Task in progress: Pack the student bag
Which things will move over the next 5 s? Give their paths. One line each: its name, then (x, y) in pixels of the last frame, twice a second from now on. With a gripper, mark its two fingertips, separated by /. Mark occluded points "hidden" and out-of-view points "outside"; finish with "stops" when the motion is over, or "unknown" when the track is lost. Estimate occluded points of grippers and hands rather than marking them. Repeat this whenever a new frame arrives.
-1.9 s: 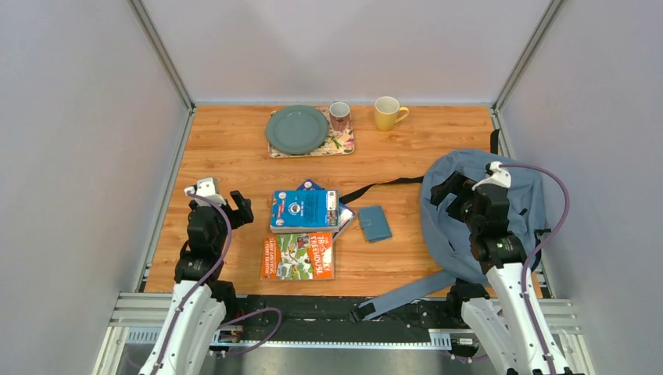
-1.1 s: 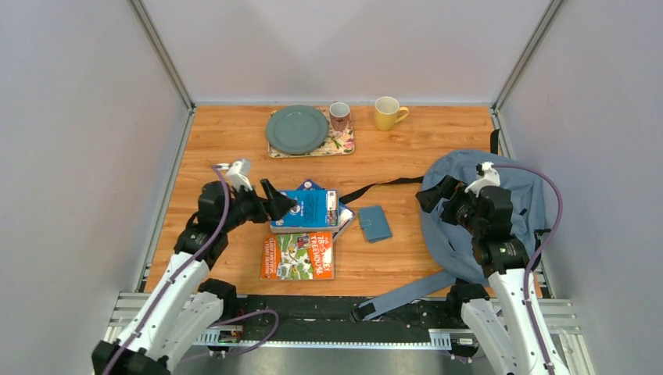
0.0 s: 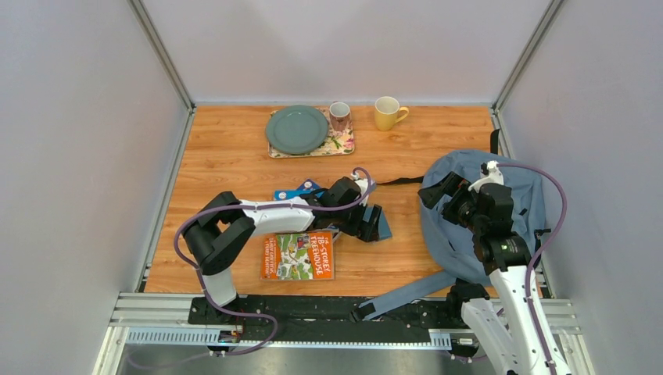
light blue book: (305, 210) (252, 197) (238, 194) stops
thin dark blue book: (321, 209) (273, 197) (260, 194) stops
orange Treehouse book: (297, 256) (288, 256) (287, 258) (282, 261) (255, 263) (241, 266) (237, 264) (225, 246) stops
small teal wallet: (374, 223) (374, 223) (374, 223) (374, 223) (374, 223) (374, 223) (374, 223) (374, 223) (368, 215) (366, 205) (383, 187)
robot's left gripper: (356, 229)/(378, 238) (311, 212)/(333, 216) (308, 222)/(330, 233) (326, 253)/(345, 269) (298, 245)/(321, 255) (290, 253)/(313, 266) (265, 282)/(291, 288) (251, 261)/(279, 260) (257, 253)/(283, 252) (264, 255)/(289, 254) (268, 256)/(292, 256)
robot's right gripper: (420, 191)/(444, 203) (421, 191)/(444, 204) (419, 189)/(442, 203) (416, 189)/(438, 203) (395, 203)/(416, 213) (371, 215)/(395, 219) (370, 214)/(395, 218) (368, 221)/(394, 225) (361, 222)/(387, 222) (364, 196)/(373, 197) (394, 147)/(401, 150)

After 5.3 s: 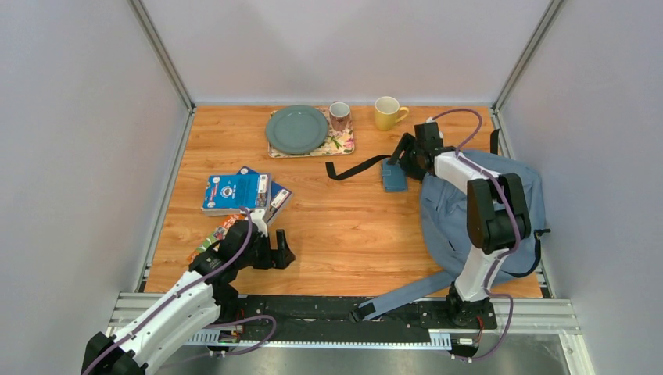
blue fabric backpack: (483, 215) (483, 215) (483, 215) (483, 215) (483, 215) (483, 215) (483, 215) (485, 214) (449, 196) (411, 176) (419, 169)
robot's left gripper: (270, 256)/(293, 257) (274, 256)/(297, 258) (326, 225)/(346, 234) (396, 222)/(417, 226) (432, 222)/(454, 221) (417, 229)/(440, 230) (427, 229)/(449, 230) (444, 231)/(444, 231) (420, 192)/(420, 192) (381, 159)/(381, 159) (416, 124)/(416, 124)
robot's right gripper: (390, 161)/(406, 171) (449, 175)/(472, 198) (491, 220)/(511, 252) (507, 223)/(525, 259) (502, 217)/(523, 250) (499, 212)/(521, 244) (497, 210)/(519, 241) (493, 208)/(517, 239) (493, 204)/(519, 233) (458, 209)/(481, 231) (457, 205)/(481, 227)

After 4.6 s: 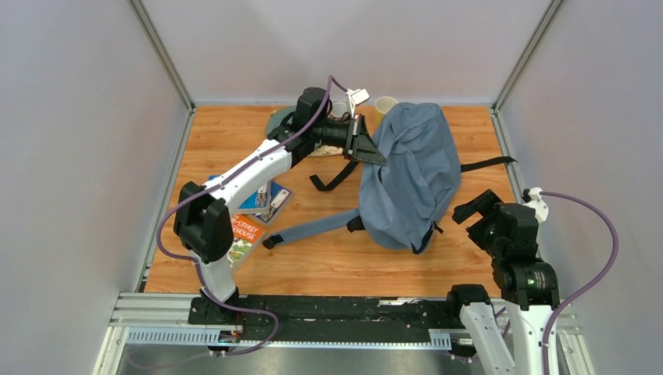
blue fabric backpack: (409, 175) (422, 167) (429, 169) (421, 193) (404, 220) (399, 228) (399, 229) (399, 229) (399, 229) (410, 227) (392, 206)
robot's left gripper: (387, 162)/(387, 162) (422, 117)/(422, 117) (429, 134)/(429, 134) (407, 154)/(407, 154) (359, 221)/(359, 215) (335, 234)/(337, 228) (311, 258)/(327, 256) (326, 254)/(341, 250) (344, 256)/(359, 252) (370, 252)/(370, 252) (370, 226)/(370, 226)
robot's right gripper: (457, 208)/(482, 230) (459, 205)/(484, 227) (466, 205)/(491, 229) (455, 206)/(480, 228) (439, 213)/(462, 232) (434, 216)/(458, 235) (432, 214)/(455, 233) (432, 214)/(455, 232) (431, 214)/(454, 232) (430, 214)/(453, 233) (436, 209)/(460, 227)

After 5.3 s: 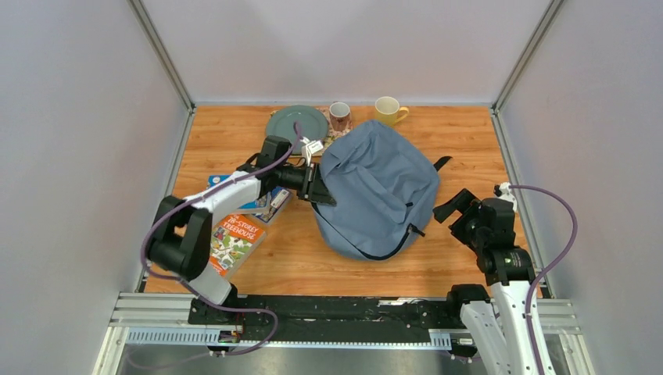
blue fabric backpack: (376, 191) (376, 197) (376, 197) (377, 198) (379, 203) (380, 212) (377, 215) (372, 216) (364, 219) stops
robot's left gripper: (335, 204)/(337, 204) (307, 223)/(321, 223) (303, 249)/(317, 250) (321, 241)/(332, 241) (320, 224)/(334, 218) (300, 219)/(318, 215) (333, 236)/(352, 242) (359, 263)/(375, 265) (354, 268)/(372, 270) (338, 236)/(357, 238) (289, 261)/(311, 261)
robot's right gripper: (435, 209)/(458, 228) (433, 210)/(455, 229) (426, 198)/(450, 213) (426, 194)/(432, 198) (428, 200)/(428, 200) (419, 242)/(419, 243) (417, 242)/(417, 242) (415, 244)/(415, 244) (407, 242)/(407, 242) (409, 244)/(409, 244) (406, 237)/(406, 237)

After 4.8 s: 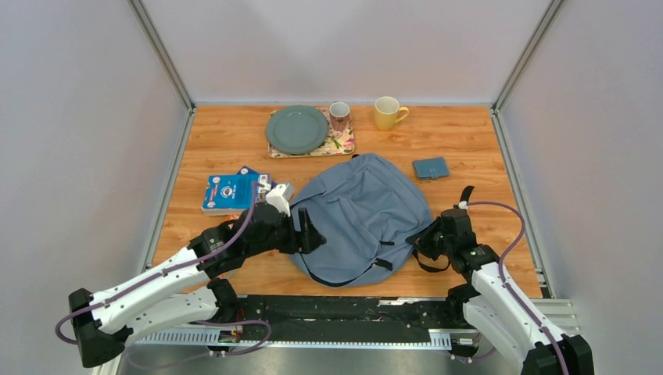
blue fabric backpack: (360, 221) (361, 218) (370, 207) (365, 209) (365, 209) (362, 211) (363, 212) (366, 213) (366, 213) (364, 212) (353, 214)
robot's left gripper: (306, 238)/(326, 239) (296, 260)/(308, 260) (308, 226)/(312, 228) (289, 220)/(310, 225) (329, 249)/(349, 253) (348, 267)/(368, 266) (356, 266)/(376, 262) (364, 264)/(367, 263) (366, 262)/(366, 262) (346, 267)/(346, 267) (350, 286)/(350, 286)
robot's right gripper: (407, 240)/(407, 240) (406, 235)/(406, 235) (403, 231)/(420, 246) (414, 218)/(438, 235) (407, 225)/(423, 237) (411, 235)/(411, 235) (412, 239)/(412, 240) (414, 242)/(414, 242) (414, 243)/(414, 243) (418, 235)/(419, 235) (413, 217)/(413, 217)

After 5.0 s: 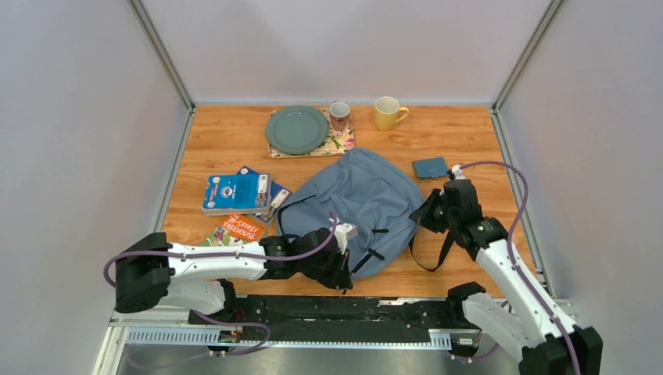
blue fabric backpack: (352, 214) (345, 226) (345, 226) (345, 220) (345, 213) (345, 209) (346, 209) (356, 214) stops
robot's left gripper: (352, 287)/(352, 287) (377, 284)/(377, 284) (378, 283)/(378, 283) (379, 282)/(379, 282) (378, 277)/(378, 277) (334, 281)/(334, 281) (350, 283)/(350, 283) (384, 282)/(384, 282) (393, 280)/(393, 280) (363, 280)/(363, 280) (339, 283)/(339, 283)
robot's right gripper: (412, 215)/(413, 215) (409, 190)/(435, 200) (395, 234)/(415, 246) (376, 244)/(396, 256) (387, 245)/(387, 245) (389, 220)/(390, 220) (401, 218)/(420, 226) (400, 246)/(413, 261) (397, 252)/(402, 258) (401, 245)/(401, 246) (404, 231)/(406, 231)

